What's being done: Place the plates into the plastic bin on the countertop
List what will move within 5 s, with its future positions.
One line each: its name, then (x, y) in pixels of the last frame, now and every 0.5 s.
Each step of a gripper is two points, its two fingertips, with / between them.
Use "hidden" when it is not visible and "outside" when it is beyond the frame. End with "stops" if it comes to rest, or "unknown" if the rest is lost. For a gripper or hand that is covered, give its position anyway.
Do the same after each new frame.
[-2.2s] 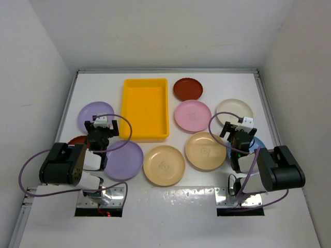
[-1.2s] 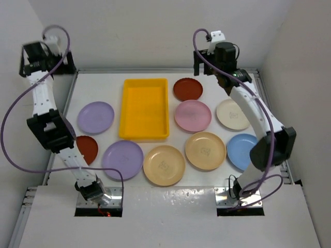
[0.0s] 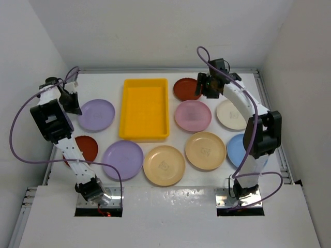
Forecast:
purple plate: (96, 115) (107, 83) (142, 100) (142, 109) (144, 112) (144, 112) (144, 112) (144, 112) hidden hidden hidden
pink plate: (193, 116) (193, 116) (193, 116) (193, 116) (194, 110) (173, 101) (144, 96) (144, 105) (144, 111) stops
robot's left gripper: (82, 113)/(82, 113) (80, 68)/(80, 68) (129, 94)/(129, 94) (130, 103)/(131, 103) (127, 94)/(133, 96) (118, 82)/(125, 84) (103, 86)/(110, 86) (102, 88)/(109, 88) (100, 87)/(108, 88) (102, 106)/(109, 111) (103, 140)/(109, 146)
robot's right gripper: (196, 95)/(207, 97) (205, 107)/(214, 110) (208, 112)/(217, 116) (205, 120)/(212, 122) (209, 116)/(209, 117) (208, 88)/(209, 88) (163, 95)/(163, 95) (160, 104)/(160, 104) (154, 107)/(163, 106) (154, 104)/(162, 102) (156, 102)/(164, 101)

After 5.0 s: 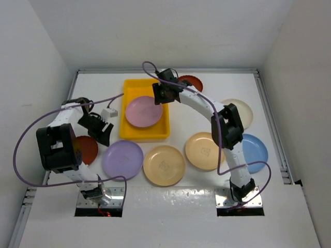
purple plate: (123, 160) (123, 160) (121, 163) (130, 138) (142, 101) (143, 108) (144, 112) stops
tan plate: (205, 151) (205, 151) (205, 151) (205, 151) (205, 151) (205, 151) (205, 151) (205, 151) (202, 148) (199, 137) (189, 107)
robot's left gripper: (103, 140)/(109, 146) (108, 151)/(111, 153) (113, 152)/(113, 152) (125, 118)/(125, 118) (129, 95)/(129, 95) (130, 101)/(130, 101) (127, 100)/(132, 103) (125, 95)/(131, 97) (118, 93)/(124, 95) (112, 92)/(118, 95) (110, 92)/(116, 94)
robot's right gripper: (157, 102)/(164, 101) (181, 88)/(191, 88) (186, 96)/(196, 96) (187, 98)/(197, 98) (188, 93)/(197, 93) (190, 95)/(199, 95) (191, 101)/(202, 101) (214, 137)/(226, 140) (213, 136)/(223, 137) (216, 138)/(216, 138) (217, 101)/(217, 101)

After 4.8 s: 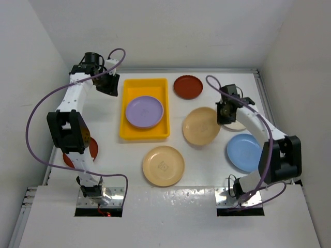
tan plate: (202, 126) (167, 84) (147, 101) (143, 111) stops
tan plate: (163, 166) (163, 166) (163, 166) (163, 166) (163, 166) (163, 166) (163, 166) (168, 167) (183, 159) (172, 115) (146, 96)
robot's left gripper: (111, 92)/(117, 95) (107, 93)/(113, 95) (103, 96)/(110, 98) (104, 97)/(110, 98) (113, 94)/(121, 99) (159, 143)/(159, 155) (178, 144)/(177, 156) (177, 153)/(177, 154) (183, 143)/(183, 143) (166, 98)/(166, 98) (130, 84)/(130, 84)
robot's right gripper: (220, 123)/(220, 123) (180, 84)/(180, 84) (163, 102)/(163, 102) (159, 109)/(163, 109) (157, 104)/(169, 102) (207, 101)/(224, 104) (213, 122)/(230, 125) (218, 126)/(235, 130) (224, 125)/(241, 130) (219, 124)/(237, 129) (201, 108)/(217, 111)

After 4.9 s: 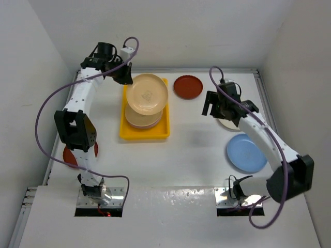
tan plate: (147, 94) (144, 102) (143, 108) (143, 110) (143, 110) (143, 110) (143, 110) (143, 110) (143, 110) hidden hidden
cream plate: (234, 114) (234, 114) (234, 114) (234, 114) (235, 114) (233, 107) (188, 86) (151, 98) (143, 108) stops
robot's left gripper: (133, 83)/(133, 83) (129, 95)/(129, 95) (125, 96)/(129, 98) (126, 96)/(130, 98) (117, 90)/(122, 92) (114, 84)/(120, 86) (104, 82)/(110, 83) (101, 86)/(107, 87) stops
robot's right gripper: (205, 111)/(221, 114) (196, 99)/(211, 102) (210, 103)/(223, 110) (238, 111)/(248, 122) (247, 122)/(254, 130) (247, 119)/(247, 119) (212, 93)/(213, 94) (159, 98)/(159, 98) (160, 102)/(161, 102) (157, 105)/(166, 103) (160, 107)/(163, 106)

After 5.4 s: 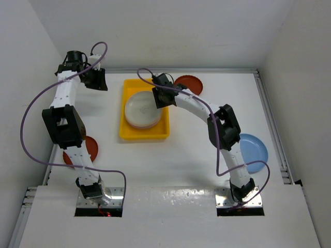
blue plate: (247, 153) (247, 153) (247, 153) (247, 153) (247, 153) (246, 149) (219, 128) (161, 91) (141, 103) (142, 107) (142, 107)
robot's left gripper: (102, 88)/(107, 89) (102, 89)/(107, 90) (101, 89)/(107, 90) (101, 89)/(107, 90) (101, 89)/(107, 90) (101, 88)/(107, 89) (98, 85)/(105, 87) (88, 87)/(95, 87) (79, 96)/(85, 96) (79, 96)/(86, 96) (70, 120)/(81, 121)
robot's right gripper: (159, 105)/(164, 104) (160, 103)/(161, 102) (160, 103)/(162, 103) (221, 111)/(236, 117) (256, 153)/(265, 167) (253, 168)/(254, 171) (250, 139)/(250, 140) (183, 88)/(183, 88) (159, 100)/(159, 100) (158, 105)/(164, 104) (156, 105)/(168, 102)

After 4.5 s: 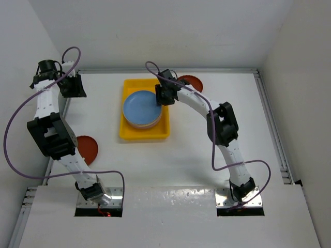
dark red plate: (81, 152) (81, 152) (80, 151) (77, 141) (114, 110) (139, 97) (143, 104) (142, 108) stops
dark red plate: (188, 87) (188, 87) (188, 87) (188, 87) (188, 87) (188, 87) (188, 87) (188, 86) (190, 81) (167, 86) (142, 98)
robot's left gripper: (79, 96)/(86, 96) (70, 120)/(81, 121) (62, 156)/(70, 155) (61, 141)/(61, 141) (74, 75)/(74, 75) (128, 97)/(128, 97) (128, 97)/(132, 98) (122, 84)/(127, 86) (108, 85)/(114, 87) (96, 88)/(102, 88) (95, 91)/(101, 92)
robot's right gripper: (158, 105)/(164, 104) (156, 105)/(168, 102) (158, 94)/(172, 91) (175, 95)/(188, 95) (192, 98)/(203, 101) (193, 99)/(204, 103) (195, 94)/(205, 100) (198, 92)/(201, 96) (202, 96)/(202, 96) (178, 76)/(178, 76) (160, 95)/(160, 95)

